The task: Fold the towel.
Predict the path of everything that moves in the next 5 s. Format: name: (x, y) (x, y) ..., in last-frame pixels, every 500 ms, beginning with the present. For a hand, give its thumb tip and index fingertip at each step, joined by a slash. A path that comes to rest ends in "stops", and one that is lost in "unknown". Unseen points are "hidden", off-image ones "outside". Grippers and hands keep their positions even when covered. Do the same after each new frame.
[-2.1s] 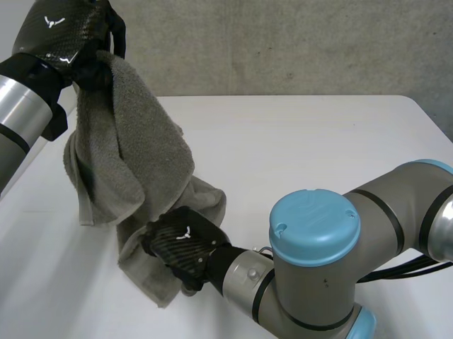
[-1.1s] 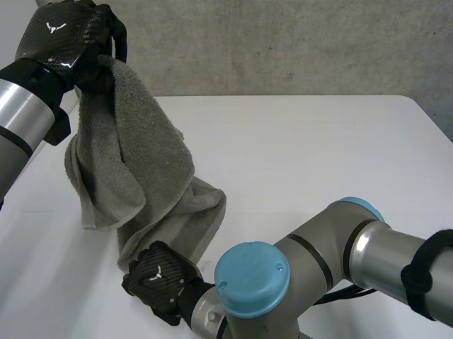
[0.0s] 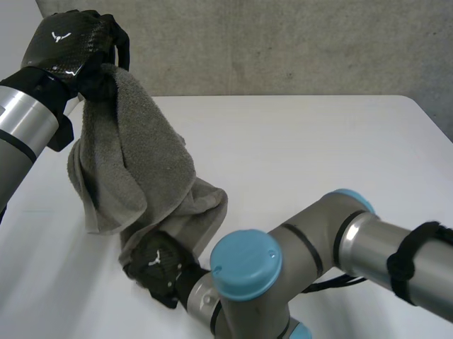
gray towel: (144, 186) (147, 205) (149, 208) (149, 205) (149, 204) (149, 202) (150, 205) (150, 206) (150, 207) (151, 206) (150, 201)
left robot hand: (112, 89)/(122, 75) (114, 122)/(124, 108) (118, 129)/(128, 116) (118, 123)/(129, 109) (119, 124)/(130, 110) (121, 125)/(131, 112) (120, 126)/(131, 112) (122, 128)/(132, 114) (122, 130)/(132, 117) stops
right robot hand: (166, 302)/(131, 278) (290, 184)/(270, 155) (232, 266)/(207, 231) (189, 318)/(155, 284) (186, 314)/(154, 284) (187, 302)/(159, 276) (188, 290)/(156, 261) (193, 299)/(156, 262) (191, 304)/(159, 274) (186, 297)/(155, 268) (179, 285)/(154, 264)

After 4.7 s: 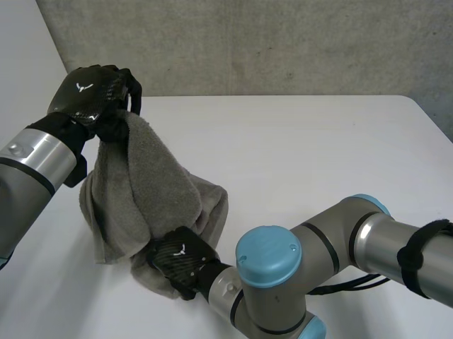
gray towel: (151, 205) (150, 198) (191, 208) (226, 221) (245, 234) (243, 235) (241, 237) (235, 216) (230, 195) (224, 189) (218, 194)
left robot hand: (124, 133)/(134, 119) (124, 133)/(134, 119) (148, 168)/(157, 153) (177, 219)/(193, 185) (203, 275)/(235, 207) (194, 246)/(218, 203) (185, 217)/(201, 198) (165, 222)/(177, 204) (145, 227)/(154, 209) (148, 222)/(156, 204) (165, 211)/(175, 193)
right robot hand: (182, 293)/(154, 268) (178, 280)/(154, 261) (290, 203)/(276, 187) (358, 167)/(350, 154) (357, 188)/(349, 176) (354, 187)/(345, 175) (351, 186)/(342, 174) (345, 186)/(335, 175) (338, 186)/(329, 176) (337, 191)/(327, 182) (339, 201)/(329, 191)

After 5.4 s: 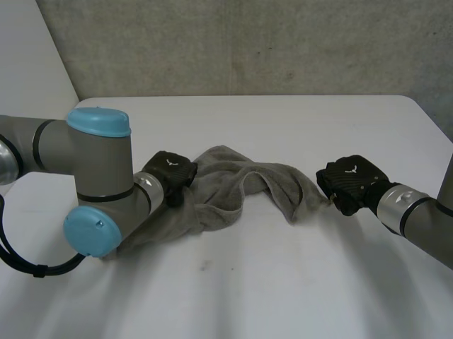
gray towel: (214, 198) (227, 125) (227, 116) (223, 98) (225, 88) (226, 138) (238, 162) (249, 200) stops
left robot hand: (178, 201)/(190, 184) (136, 81)/(144, 66) (73, 31)/(80, 12) outside outside (109, 153)/(117, 137) (97, 181)/(106, 162) (98, 220)/(112, 199) (101, 208)/(114, 188) stops
right robot hand: (340, 208)/(330, 198) (356, 73)/(347, 69) (400, 1)/(389, 0) outside outside (366, 128)/(357, 119) (411, 152)/(403, 143) (433, 193)/(413, 171) (391, 256)/(352, 213) (382, 264)/(353, 233) (382, 263)/(360, 235)

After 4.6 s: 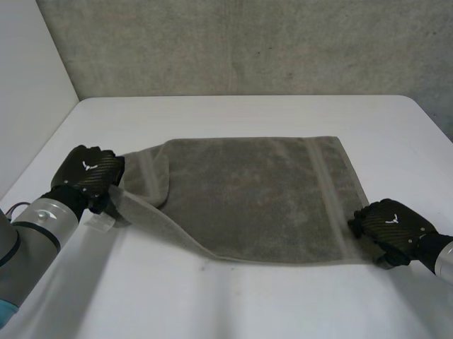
gray towel: (250, 198) (250, 198) (250, 198) (248, 198) (246, 197) (250, 199) (260, 203) stops
left robot hand: (103, 208)/(116, 188) (103, 209)/(116, 189) (103, 210)/(117, 190) (104, 211)/(118, 191) (105, 214)/(118, 194) (101, 217)/(115, 195) (90, 215)/(106, 188) (120, 185)/(132, 165) (129, 176)/(141, 147) (124, 181)/(138, 134) (119, 187)/(135, 121)
right robot hand: (382, 263)/(356, 235) (382, 263)/(361, 235) (382, 263)/(366, 235) (378, 250)/(363, 225) (378, 228)/(364, 212) (403, 217)/(388, 201) (450, 203)/(436, 185) (405, 194)/(392, 178) (390, 193)/(374, 168) (395, 198)/(373, 156) (400, 203)/(372, 145)

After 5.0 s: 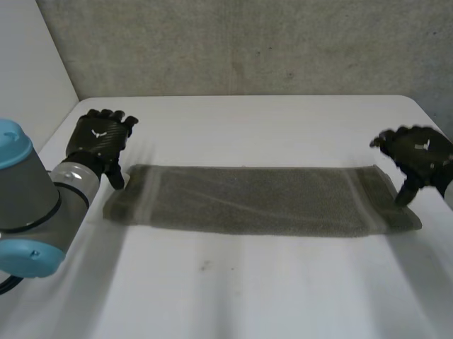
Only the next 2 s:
gray towel: (260, 200) (280, 202) (299, 205) (284, 206) (260, 206)
left robot hand: (119, 187)/(135, 121) (122, 191)/(138, 124) (125, 194)/(140, 127) (128, 194)/(143, 126) (131, 194)/(145, 125)
right robot hand: (400, 203)/(372, 145) (408, 183)/(388, 143) (416, 163)/(404, 140) (386, 190)/(370, 168) (348, 229)/(325, 203)

